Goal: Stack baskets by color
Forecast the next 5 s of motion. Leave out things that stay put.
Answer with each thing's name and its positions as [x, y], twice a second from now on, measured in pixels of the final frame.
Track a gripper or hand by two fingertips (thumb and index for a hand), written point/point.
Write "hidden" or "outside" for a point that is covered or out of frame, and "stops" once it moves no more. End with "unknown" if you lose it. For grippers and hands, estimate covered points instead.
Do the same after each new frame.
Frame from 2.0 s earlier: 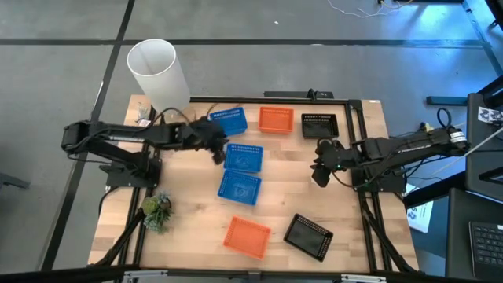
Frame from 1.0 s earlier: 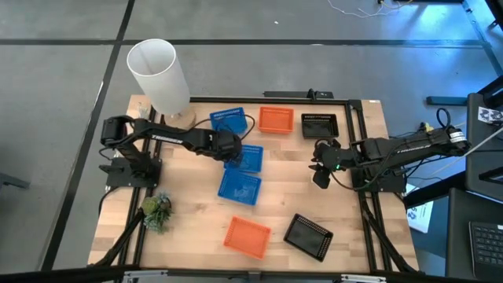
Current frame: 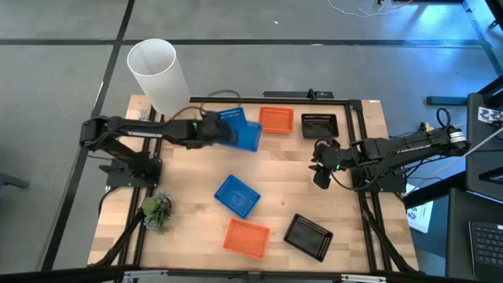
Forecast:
blue basket: [241, 135] [231, 112] [231, 115] [232, 118] [232, 119] [232, 122] stops
robot's left gripper: [225, 129]/[225, 129] [216, 112]/[216, 112] [216, 116]/[216, 116] [217, 119]/[217, 119] [217, 119]/[217, 119] [215, 119]/[219, 118] [220, 117]/[224, 117] [238, 139]/[242, 141] [227, 173]/[231, 175] [222, 180]/[226, 183] [223, 186]/[227, 188]

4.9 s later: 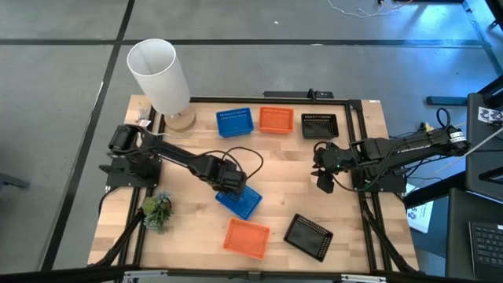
blue basket: [239, 198] [239, 164] [239, 133] [239, 113] [238, 115] [237, 117] [237, 119] stops
robot's left gripper: [224, 186]/[227, 188] [226, 182]/[226, 182] [222, 119]/[222, 119] [228, 116]/[228, 116] [223, 118]/[223, 118] [220, 120]/[220, 120] [222, 121]/[224, 121] [221, 116]/[225, 115] [227, 114]/[231, 115] [236, 187]/[238, 191] [246, 209]/[246, 214]

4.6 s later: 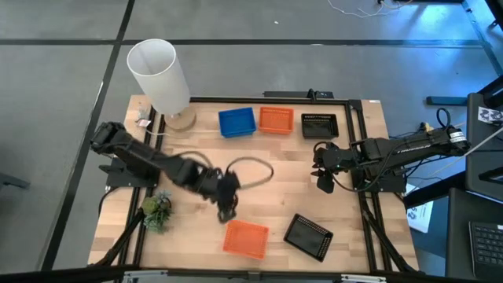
orange basket: [245, 239] [246, 238] [247, 236] [248, 235] [256, 204] [263, 173] [268, 155] stops
robot's left gripper: [234, 197]/[236, 201] [249, 210]/[249, 215] [246, 221]/[246, 226] [244, 220]/[244, 224] [253, 186]/[253, 186] [264, 151]/[264, 151] [265, 148]/[265, 148] [266, 144]/[267, 148] [265, 144]/[266, 149] [233, 152]/[233, 158] [237, 144]/[237, 148]
robot's right gripper: [311, 174]/[313, 168] [311, 174]/[313, 169] [311, 175]/[313, 169] [311, 175]/[313, 169] [312, 176]/[313, 171] [311, 177]/[313, 171] [310, 177]/[312, 171] [310, 177]/[312, 171] [309, 181]/[310, 176] [300, 172]/[302, 166] [299, 170]/[302, 165]

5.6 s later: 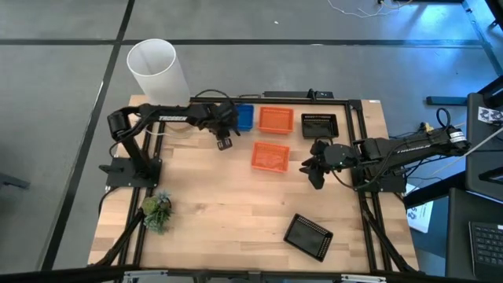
black basket: [308, 237] [308, 237] [308, 237] [308, 237] [308, 237] [308, 237] [310, 234] [312, 228] [315, 222] [321, 187] [323, 120]
robot's left gripper: [226, 130]/[227, 134] [235, 138]/[236, 142] [244, 134]/[245, 138] [245, 128]/[246, 132] [236, 134]/[237, 138] [203, 143]/[204, 146] [198, 141]/[199, 144] [197, 138]/[199, 142] stops
robot's right gripper: [300, 170]/[302, 165] [300, 173]/[302, 168] [300, 174]/[302, 169] [301, 175]/[303, 170] [297, 174]/[298, 169] [290, 189]/[290, 183] [304, 221]/[306, 215] [305, 223]/[308, 217] [304, 215]/[305, 212] [317, 173]/[317, 173] [328, 96]/[328, 96]

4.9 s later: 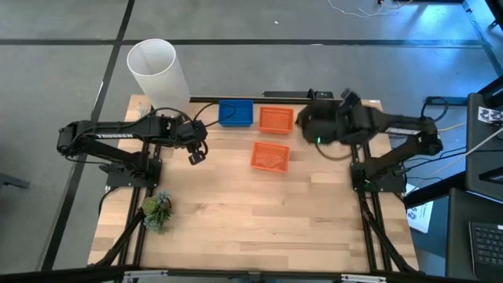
black basket: [322, 126] [328, 97] [325, 109] [323, 118] [321, 123] stops
human hand: outside outside outside [345, 270]/[351, 260] [343, 271]/[349, 261] [340, 269]/[344, 258] [338, 268]/[342, 257] [338, 268]/[342, 256] [338, 269]/[342, 256] [335, 273]/[341, 262] [333, 277]/[341, 267]
robot's right gripper: [323, 106]/[323, 106] [326, 80]/[326, 80] [315, 97]/[315, 97] [311, 107]/[311, 107] [311, 115]/[311, 115] [310, 117]/[310, 117] [309, 116]/[309, 116] [307, 118]/[307, 111] [310, 119]/[309, 112] [307, 107]/[308, 101] [309, 105]/[309, 105]

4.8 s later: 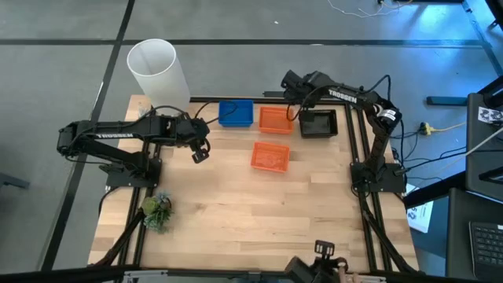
orange basket: [270, 156] [270, 156] [270, 156] [270, 156] [270, 156] [271, 149] [273, 120] [276, 108] [277, 115] [277, 118] [277, 119]
human hand: [333, 277]/[341, 267] outside outside outside outside outside outside [312, 271]/[316, 261] [311, 267]/[315, 256] [309, 270]/[315, 258] [307, 275]/[316, 264]
robot's right gripper: [308, 102]/[308, 102] [309, 111]/[310, 111] [294, 118]/[294, 118] [272, 142]/[272, 138] [271, 148]/[273, 139] [275, 149]/[275, 148] [271, 105]/[271, 104] [280, 99]/[280, 98] [279, 105]/[279, 104] [279, 108]/[279, 103] [289, 118]/[292, 113]

